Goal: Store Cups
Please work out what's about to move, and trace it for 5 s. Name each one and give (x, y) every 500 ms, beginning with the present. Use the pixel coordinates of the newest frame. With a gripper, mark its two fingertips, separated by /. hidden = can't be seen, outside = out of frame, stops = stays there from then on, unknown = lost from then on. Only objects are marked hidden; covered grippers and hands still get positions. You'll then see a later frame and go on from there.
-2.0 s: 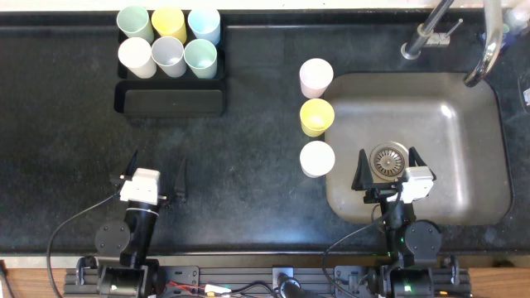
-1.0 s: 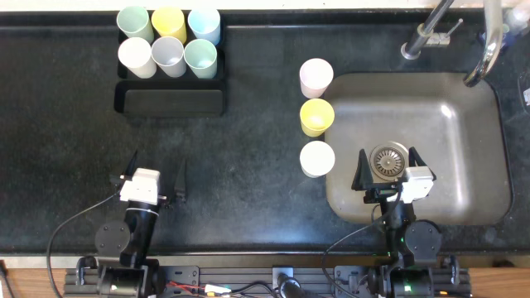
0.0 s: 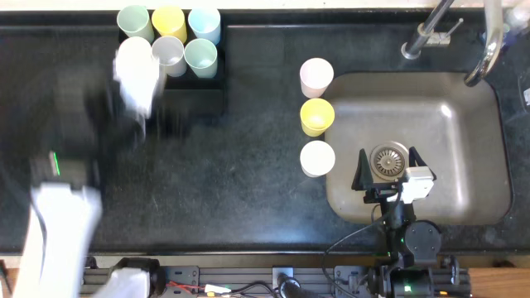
pink cup: (316, 78) (316, 78) (316, 78) (316, 78) (316, 78) (256, 81) (180, 84) (132, 86) (126, 85) (120, 84) (127, 88)
robot's left gripper: (153, 96)/(196, 112) (273, 56)/(313, 71) (266, 77)/(305, 82) (275, 76)/(313, 80) (278, 79)/(315, 81) (293, 77)/(294, 77) (163, 30)/(163, 30) (118, 115)/(118, 114) (108, 113)/(109, 112) (101, 97)/(101, 96) (109, 99)/(109, 98)

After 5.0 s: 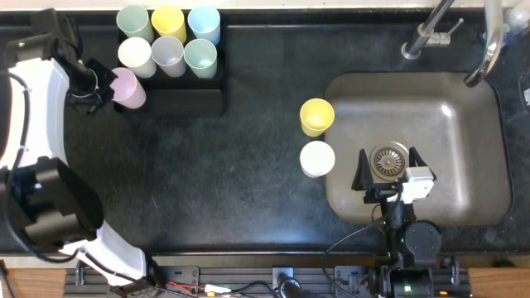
yellow cup: (316, 118) (316, 118) (316, 118) (316, 118) (316, 118) (316, 118) (290, 107) (223, 81) (180, 69) (173, 77) (165, 85)
robot's left gripper: (109, 99)/(109, 98) (111, 100)/(113, 98) (100, 110)/(127, 79) (278, 99)/(323, 108) (271, 114)/(311, 113) (273, 118)/(311, 114) (278, 121)/(300, 117) (276, 99)/(276, 99) (148, 87)/(149, 87) (149, 95)/(149, 94) (153, 98)/(153, 97)

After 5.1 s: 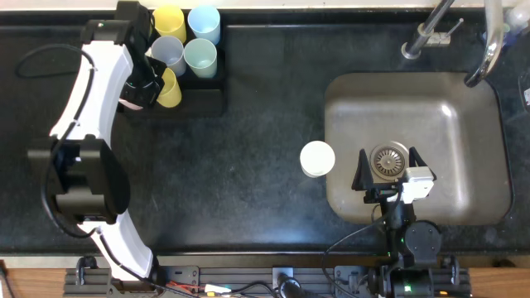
robot's left gripper: (153, 98)/(153, 98) (151, 103)/(157, 89) (133, 116)/(149, 77) (82, 172)/(119, 135) (117, 148)/(165, 150) (126, 153)/(170, 154) stops
robot's right gripper: (363, 150)/(410, 147) (363, 150)/(410, 147) (363, 150)/(410, 147) (363, 150)/(410, 147) (363, 150)/(410, 147) (363, 150)/(410, 147) (363, 150)/(410, 147) (363, 150)/(410, 147) (377, 144)/(431, 141) (338, 159)/(380, 140) (327, 164)/(362, 140)

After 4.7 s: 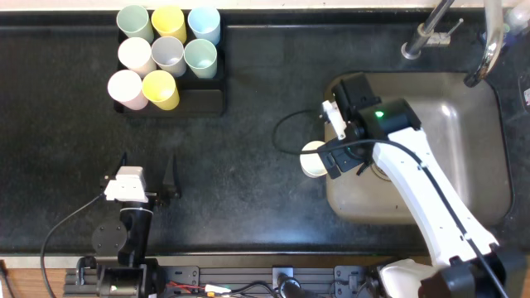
white cup: (317, 159) (317, 159) (317, 159) (319, 158) (314, 158) (287, 103) (246, 75) (203, 89) (202, 89) (203, 89) (206, 91)
robot's right gripper: (333, 164)/(370, 142) (328, 160)/(362, 138) (325, 148)/(359, 128) (324, 152)/(357, 132) (329, 146)/(329, 145) (320, 106)/(320, 106) (228, 60)/(228, 60) (217, 77)/(217, 77) stops

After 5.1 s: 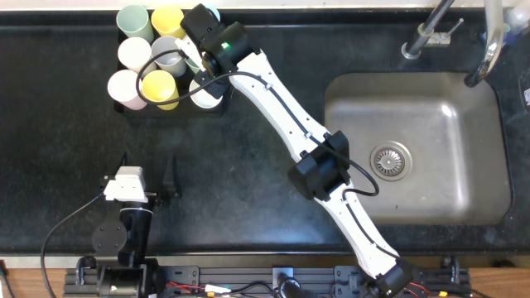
robot's right gripper: (219, 79)/(219, 79) (204, 87)/(229, 57) (244, 79)/(275, 53) (362, 25)/(423, 11) (370, 89)/(424, 89) (370, 120)/(420, 121) (376, 141)/(423, 145) (375, 146)/(422, 150) (385, 145)/(432, 152) (385, 145)/(432, 152) (367, 149)/(414, 148)

